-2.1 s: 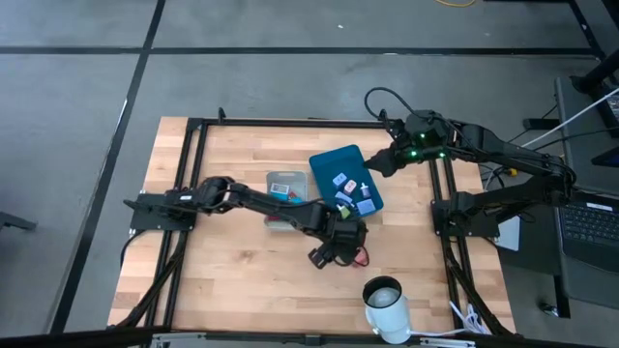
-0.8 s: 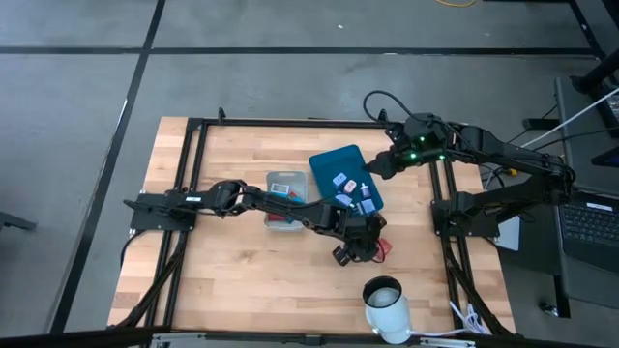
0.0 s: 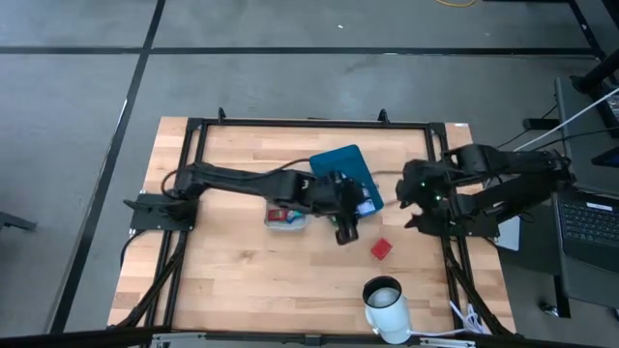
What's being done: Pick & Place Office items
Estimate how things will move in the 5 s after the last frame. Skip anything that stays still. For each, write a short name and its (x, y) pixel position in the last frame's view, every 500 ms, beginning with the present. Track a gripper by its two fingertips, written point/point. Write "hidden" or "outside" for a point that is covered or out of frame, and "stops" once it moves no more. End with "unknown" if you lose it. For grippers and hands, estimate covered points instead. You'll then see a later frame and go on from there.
small red box: (381, 248) (381, 248) (381, 248) hidden (381, 248) (375, 251) (370, 234) (357, 197) (344, 160) stops
robot's left gripper: (358, 203)/(361, 218) (351, 198)/(360, 211) (341, 187)/(352, 199) (338, 190)/(348, 203) (338, 188)/(348, 201) (339, 187)/(349, 200) (318, 160)/(329, 173) (271, 137)/(283, 150) (267, 138)/(279, 152) stops
robot's right gripper: (405, 227)/(402, 209) (405, 244)/(392, 228) (391, 254)/(377, 240) (387, 255)/(374, 241) (389, 255)/(378, 242) (384, 259)/(375, 249) (378, 241)/(370, 230) (354, 195)/(352, 183) (347, 170)/(349, 160) (340, 166)/(346, 149) (337, 163)/(343, 151)

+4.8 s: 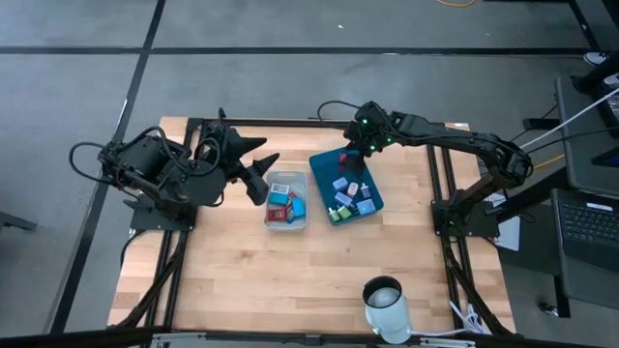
robot's left gripper: (267, 140)/(279, 154) (255, 131)/(269, 143) (266, 140)/(279, 151) (248, 137)/(260, 153) (211, 167)/(218, 183) (220, 195)/(224, 209) (231, 204)/(234, 214) (236, 201)/(241, 209) (242, 211)/(247, 221) (247, 255)/(240, 274) (231, 179)/(228, 197)
robot's right gripper: (339, 164)/(345, 150) (334, 154)/(341, 144) (334, 154)/(340, 144) (339, 167)/(332, 149) (346, 160)/(337, 142) (351, 178)/(339, 155) (352, 203)/(339, 183) (358, 210)/(345, 194) (363, 220)/(346, 205) (368, 200)/(356, 178) (425, 186)/(418, 165)

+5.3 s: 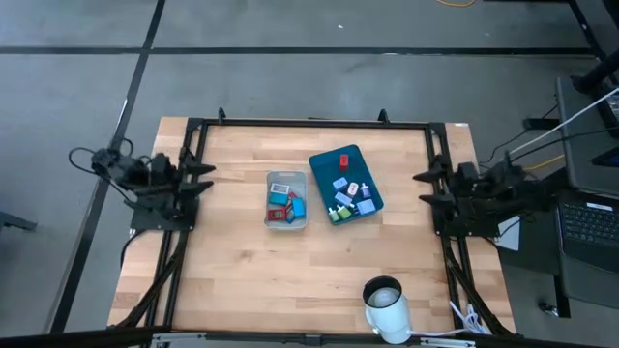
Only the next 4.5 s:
robot's left gripper: (217, 168)/(214, 182) (237, 182)/(239, 194) (242, 192)/(242, 205) (243, 198)/(242, 210) (240, 176)/(242, 186) (235, 160)/(240, 169) stops
robot's right gripper: (420, 196)/(414, 177) (397, 212)/(392, 194) (393, 219)/(387, 202) (393, 220)/(387, 202) (395, 222)/(389, 204) (392, 215)/(388, 197) stops

